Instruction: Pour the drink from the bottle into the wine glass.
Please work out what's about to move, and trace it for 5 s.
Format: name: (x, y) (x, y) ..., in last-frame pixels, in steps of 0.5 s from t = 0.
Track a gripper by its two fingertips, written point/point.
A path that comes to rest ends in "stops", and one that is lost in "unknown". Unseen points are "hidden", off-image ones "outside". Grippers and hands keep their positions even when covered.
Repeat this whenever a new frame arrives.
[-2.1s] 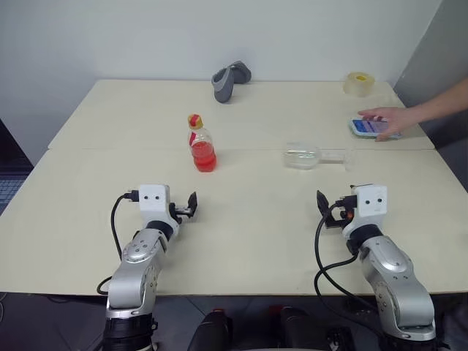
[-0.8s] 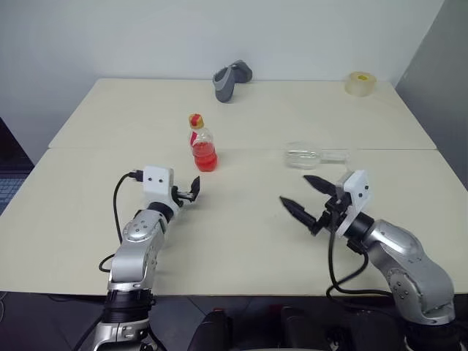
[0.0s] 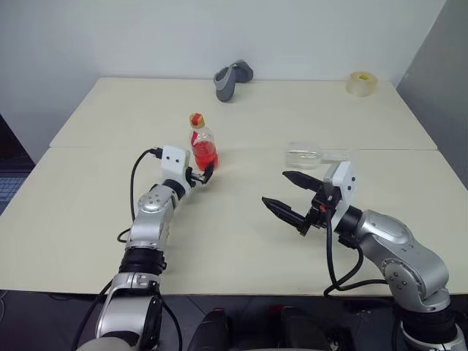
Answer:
clear bottle of red drink: (203, 145) (203, 145) (203, 145) (214, 145) (232, 144) (251, 144) (254, 145) (254, 145) (254, 145) (240, 157) (239, 176)
yellow and red bottle cap: (196, 121) (196, 121) (196, 121) (209, 120) (231, 118) (252, 116) (257, 117) (257, 117) (257, 117) (235, 125) (233, 143)
left gripper: (214, 162)/(183, 156) (219, 151)/(189, 144) (220, 145)/(192, 138) (230, 145)/(206, 138) (248, 147)/(229, 137) (266, 149)/(251, 137) (269, 151)/(256, 137) (269, 151)/(256, 137) (270, 151)/(257, 137) (259, 167)/(252, 152) (259, 187)/(252, 170)
right gripper: (262, 197)/(282, 173) (262, 193)/(284, 169) (263, 189)/(286, 165) (261, 172)/(284, 151) (255, 148)/(280, 130) (250, 123)/(276, 109) (243, 115)/(268, 102) (237, 117)/(260, 104) (245, 112)/(255, 106) (220, 123)/(225, 110) (229, 146)/(229, 127)

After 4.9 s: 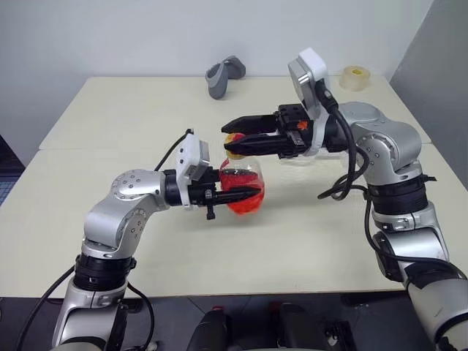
clear bottle of red drink: (241, 178) (227, 167) (249, 146) (252, 148) (251, 153) (242, 173) (243, 169) (251, 158) (257, 151) stops
yellow and red bottle cap: (235, 145) (224, 137) (248, 115) (251, 119) (250, 122) (238, 141) (238, 136) (247, 126) (255, 119) stops
left gripper: (262, 190)/(255, 173) (246, 175)/(238, 161) (265, 151)/(255, 139) (269, 154)/(258, 142) (269, 158)/(258, 145) (262, 183)/(256, 167) (263, 178)/(255, 162) (269, 165)/(257, 151) (273, 156)/(260, 143) (273, 156)/(261, 144) (270, 157)/(260, 145)
right gripper: (224, 146)/(221, 129) (251, 147)/(263, 116) (235, 112)/(261, 88) (228, 118)/(251, 98) (232, 119)/(240, 108) (221, 144)/(221, 128) (218, 138)/(223, 120) (221, 126)/(238, 104) (224, 116)/(250, 91) (233, 116)/(258, 89) (287, 118)/(314, 96)

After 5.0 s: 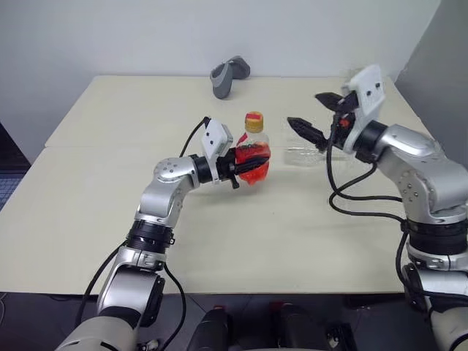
clear bottle of red drink: (253, 151) (255, 152) (255, 152) (255, 152) (255, 152) (256, 152) (256, 152) (257, 154) (257, 163) (260, 173) (260, 181)
yellow and red bottle cap: (254, 121) (256, 121) (257, 121) (257, 121) (257, 121) (257, 121) (258, 121) (260, 122) (257, 129) (265, 118) (299, 117)
left gripper: (270, 157)/(260, 145) (271, 158)/(261, 146) (272, 159)/(261, 146) (272, 159)/(261, 146) (272, 159)/(261, 146) (273, 159)/(262, 146) (272, 159)/(262, 146) (273, 162)/(264, 148) (275, 172)/(266, 156) (276, 182)/(269, 167) (276, 191)/(268, 175)
right gripper: (287, 118)/(314, 96) (253, 125)/(277, 100) (239, 123)/(262, 97) (250, 126)/(274, 100) (272, 137)/(295, 113) (244, 122)/(266, 98) (242, 120)/(254, 107) (244, 123)/(250, 111) (241, 132)/(245, 119) (250, 126)/(254, 108) (283, 121)/(288, 108)

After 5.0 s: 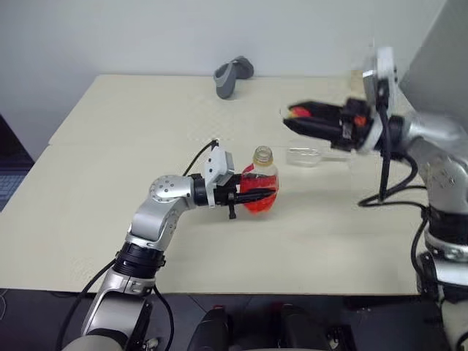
clear bottle of red drink: (260, 181) (258, 177) (258, 171) (259, 165) (204, 122) (159, 135) (170, 147) stops
yellow and red bottle cap: (299, 117) (323, 183) (324, 191) (322, 196) hidden hidden hidden hidden hidden hidden (322, 196)
left gripper: (276, 191)/(268, 175) (274, 184)/(266, 170) (274, 178)/(266, 165) (275, 173)/(266, 159) (216, 122)/(194, 114) (170, 132)/(147, 131) (181, 144)/(155, 143) (184, 157)/(151, 153) (180, 168)/(150, 158) (230, 180)/(208, 160) (270, 188)/(254, 162)
right gripper: (283, 121)/(288, 108) (311, 178)/(323, 173) (312, 184)/(334, 178) (311, 185)/(344, 178) (258, 178)/(279, 152) (240, 162)/(263, 137) (242, 162)/(265, 137) (249, 166)/(272, 141) (273, 171)/(296, 146) (303, 168)/(319, 142) (325, 162)/(336, 136)

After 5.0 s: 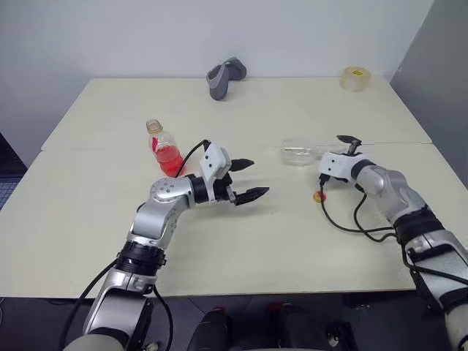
clear bottle of red drink: (167, 148) (167, 148) (161, 151) (153, 152) (166, 148) (166, 148) (165, 149) (161, 150) stops
clear wine glass: (314, 154) (314, 154) (308, 151) (241, 117) (237, 132) (249, 146) (245, 145) (238, 146) (241, 145) stops
left gripper: (270, 188)/(254, 162) (271, 186)/(256, 160) (265, 188)/(249, 162) (218, 193)/(197, 174) (211, 202)/(185, 188) (213, 196)/(186, 182) (212, 190)/(186, 176) (209, 186)/(182, 173) (211, 183)/(184, 170) (199, 177)/(170, 168) (181, 170)/(148, 168)
right gripper: (325, 162)/(336, 136) (319, 159)/(327, 133) (322, 155)/(324, 145) (246, 139)/(255, 135) (235, 155)/(245, 152) (246, 165)/(255, 162) (242, 164)/(252, 161) (234, 163)/(244, 160) (233, 169)/(252, 157) (249, 182)/(271, 163) (264, 203)/(282, 172)

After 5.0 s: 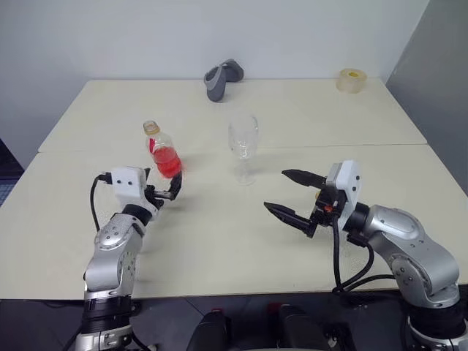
clear bottle of red drink: (161, 150) (166, 148) (169, 148) (166, 147) (176, 129) (188, 106) (200, 91) (200, 90) (200, 88) (198, 84) (196, 81)
left gripper: (181, 170)/(148, 168) (176, 160)/(145, 158) (186, 150)/(153, 145) (187, 146)/(154, 140) (196, 128)/(167, 120) (206, 107)/(181, 96) (211, 100)/(193, 81) (208, 99)/(195, 77) (204, 98)/(196, 74) (201, 96)/(195, 70) (198, 93)/(195, 68)
right gripper: (264, 203)/(282, 172) (257, 192)/(275, 161) (255, 190)/(275, 160) (256, 189)/(276, 159) (256, 177)/(277, 150) (255, 162)/(278, 137) (252, 147)/(276, 124) (248, 141)/(272, 118) (243, 134)/(268, 112) (239, 131)/(265, 109) (240, 130)/(265, 107)

